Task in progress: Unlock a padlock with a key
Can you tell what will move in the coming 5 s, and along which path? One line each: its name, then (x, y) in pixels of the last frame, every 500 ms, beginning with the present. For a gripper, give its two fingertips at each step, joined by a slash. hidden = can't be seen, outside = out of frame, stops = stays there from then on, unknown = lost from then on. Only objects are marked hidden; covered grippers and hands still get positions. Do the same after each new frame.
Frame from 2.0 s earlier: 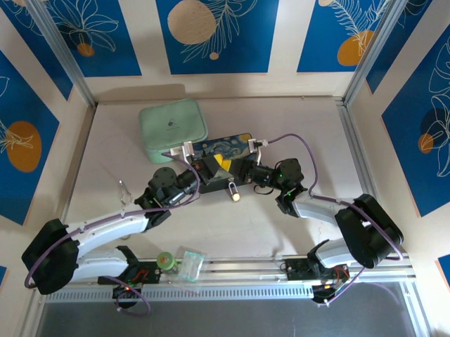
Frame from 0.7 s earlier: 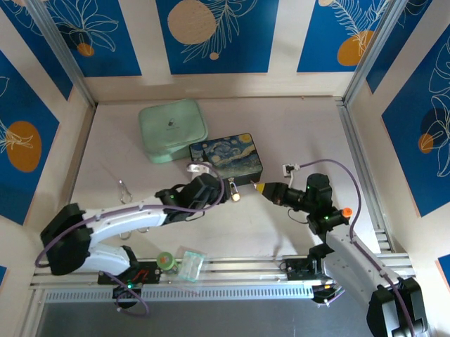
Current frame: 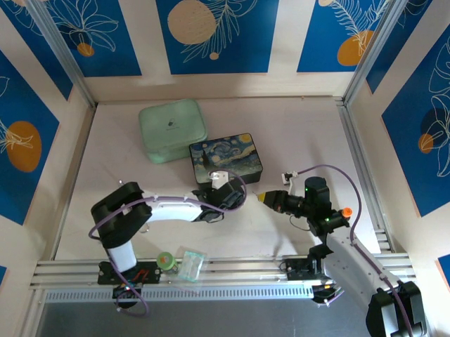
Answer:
Starry Night tin box: (226, 162) (226, 162) (226, 162) (223, 162) (220, 161) (218, 159) (217, 159) (215, 160) (213, 159) stops
small silver key: (256, 195) (257, 196) (256, 198) (252, 198) (250, 197) (248, 196) (246, 197) (243, 196) (240, 196) (238, 194) (237, 191)
left gripper: (229, 190)/(240, 197) (231, 195)/(240, 194) (231, 196)/(239, 194) (231, 196)/(239, 193) (232, 196)/(239, 191) (232, 194)/(239, 190) (231, 194)/(238, 190) (229, 194)/(236, 189) (227, 193)/(234, 187) (228, 191)/(234, 185) (227, 189)/(233, 183)
right gripper: (258, 196)/(258, 198) (259, 197)/(259, 199) (258, 199)/(258, 201) (254, 198)/(254, 201) (251, 197)/(250, 199) (249, 196)/(249, 199) (248, 196)/(247, 199) (244, 195)/(244, 198) (241, 196)/(241, 199) (240, 194)/(240, 197) (239, 191)/(238, 194)

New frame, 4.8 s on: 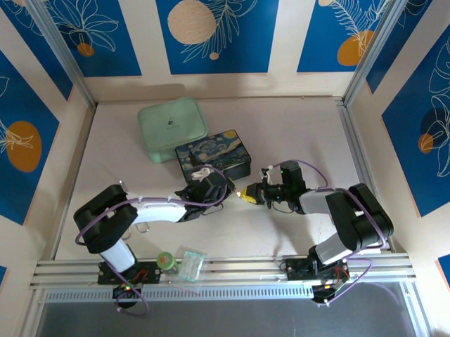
small silver key: (238, 193) (235, 189) (234, 187) (235, 187) (236, 186) (235, 186) (234, 185) (234, 184) (234, 183) (232, 192) (231, 203)
right gripper: (240, 193)/(239, 196) (237, 189)/(237, 192) (236, 187)/(236, 190) (236, 187)/(236, 190) (237, 186)/(237, 189) (237, 186)/(237, 189) (236, 185)/(236, 188) (235, 184)/(235, 187) (235, 183)/(234, 186) (233, 192)/(233, 195) (232, 204)/(231, 207)

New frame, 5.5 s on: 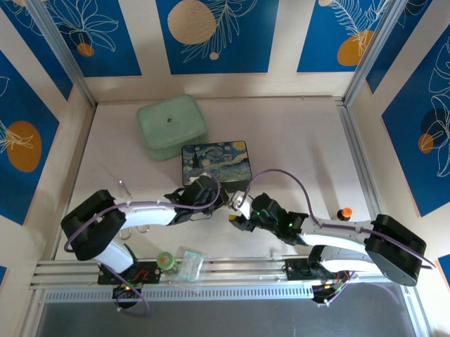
small silver key: (229, 213) (224, 210) (223, 206) (224, 203) (225, 199) (226, 198) (225, 198) (225, 199) (225, 201) (226, 204) (226, 207)
right gripper: (230, 216)/(229, 218) (226, 212)/(225, 215) (225, 209)/(224, 212) (226, 205)/(225, 208) (227, 200)/(226, 203) (228, 197)/(227, 200) (228, 198)/(227, 201) (228, 198)/(228, 202) (230, 196)/(230, 201) (234, 191)/(233, 198) (238, 186)/(236, 195)

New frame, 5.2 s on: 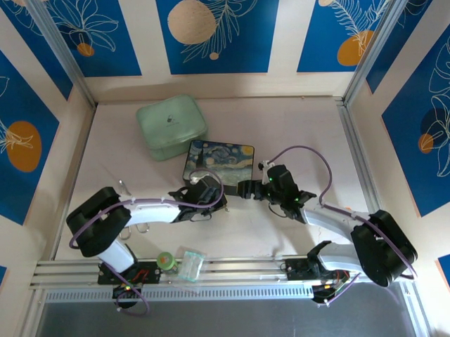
small silver key: (226, 209) (225, 208) hidden hidden hidden hidden hidden hidden hidden (204, 211) hidden
left gripper: (219, 205)/(226, 201) (217, 204)/(226, 200) (217, 204)/(225, 201) (216, 204)/(225, 202) (215, 204)/(224, 203) (213, 206)/(221, 205) (211, 209)/(219, 208) (209, 210)/(224, 210) (217, 201)/(229, 209) (211, 186)/(215, 198) (200, 181)/(203, 193)
right gripper: (239, 184)/(238, 194) (236, 173)/(234, 184) (235, 170)/(234, 181) (235, 168)/(234, 179) (236, 167)/(234, 178) (236, 168)/(234, 179) (236, 167)/(234, 178) (236, 167)/(234, 178) (238, 168)/(236, 180) (227, 182)/(227, 194) (215, 193)/(216, 205)

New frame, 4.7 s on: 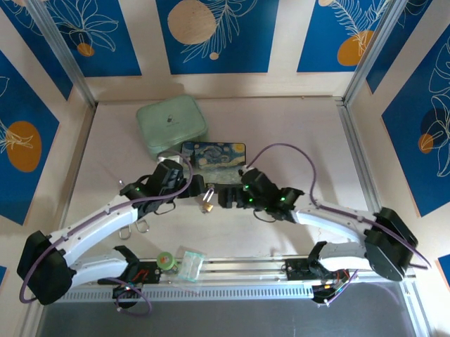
small brass padlock: (208, 201) hidden hidden hidden hidden hidden hidden hidden (217, 197) stops
right gripper: (219, 191)/(219, 204) (213, 194)/(213, 207) (206, 197)/(207, 210) (203, 202)/(206, 211) (208, 205)/(212, 210) (217, 204)/(220, 210) (217, 203)/(221, 208) (218, 201)/(221, 207) stops

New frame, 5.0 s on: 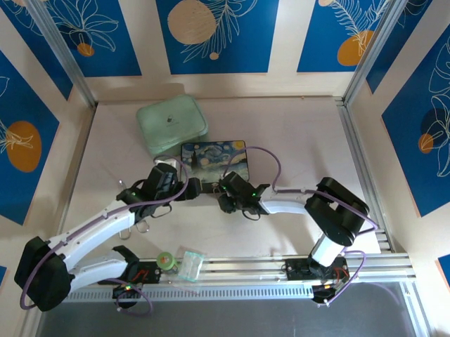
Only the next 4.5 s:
Starry Night tin box: (214, 167) (222, 166) (226, 165) (225, 161) (219, 159) (217, 159) (217, 159) (217, 159) (216, 158) (213, 156)
small brass padlock: (219, 196) (232, 196) (240, 194) (240, 192) (242, 188) (245, 185) (247, 183) (247, 184) (254, 187) (265, 194)
small silver key: hidden hidden hidden (238, 204) (237, 199) hidden hidden (246, 188) (256, 192) (267, 199)
left gripper: (200, 181)/(202, 192) (208, 190)/(213, 199) (217, 193)/(224, 201) (219, 191)/(228, 199) (220, 191)/(229, 200) (220, 191)/(230, 200) (220, 191)/(230, 201) (220, 193)/(229, 203) (217, 193)/(226, 204) (213, 194)/(222, 203)
right gripper: (219, 199)/(223, 204) (231, 200)/(235, 205) (238, 198)/(242, 203) (238, 195)/(241, 200) (239, 190)/(242, 195) (242, 184)/(245, 189) (245, 181)/(248, 186) (246, 182)/(249, 187) (253, 187)/(259, 190) (262, 194)/(273, 195)

